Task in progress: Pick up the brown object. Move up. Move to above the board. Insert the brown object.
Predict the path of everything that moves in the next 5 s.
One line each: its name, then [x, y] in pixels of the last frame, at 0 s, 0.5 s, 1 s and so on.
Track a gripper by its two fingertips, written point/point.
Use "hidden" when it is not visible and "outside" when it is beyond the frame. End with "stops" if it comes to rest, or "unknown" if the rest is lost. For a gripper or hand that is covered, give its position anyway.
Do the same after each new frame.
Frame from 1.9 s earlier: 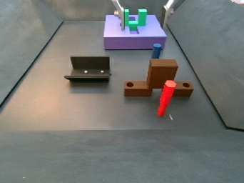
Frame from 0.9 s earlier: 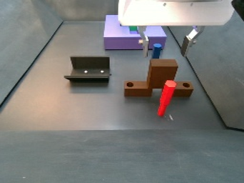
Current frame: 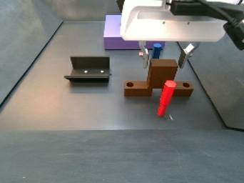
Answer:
brown T-shaped block with two holes: [160, 79] [160, 79] [160, 78] [159, 79] [161, 78] [163, 68] [169, 30] [175, 0] hidden hidden hidden
gripper: [145, 65]/[178, 66] [144, 74]/[176, 74] [153, 74]/[167, 74] [152, 75]/[166, 75] [154, 74]/[168, 74] [156, 63]/[171, 63] [170, 1]/[190, 2] outside outside outside outside

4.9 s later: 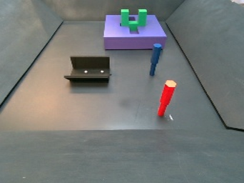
brown T-shaped block with two holes: hidden hidden [148, 0] [140, 2] [135, 4] [135, 7] [136, 8] [135, 9] [135, 12] [134, 15] [135, 15]
gripper: outside outside outside outside outside outside outside outside outside/[134, 2] [132, 1]/[132, 4] [133, 3]/[134, 6]

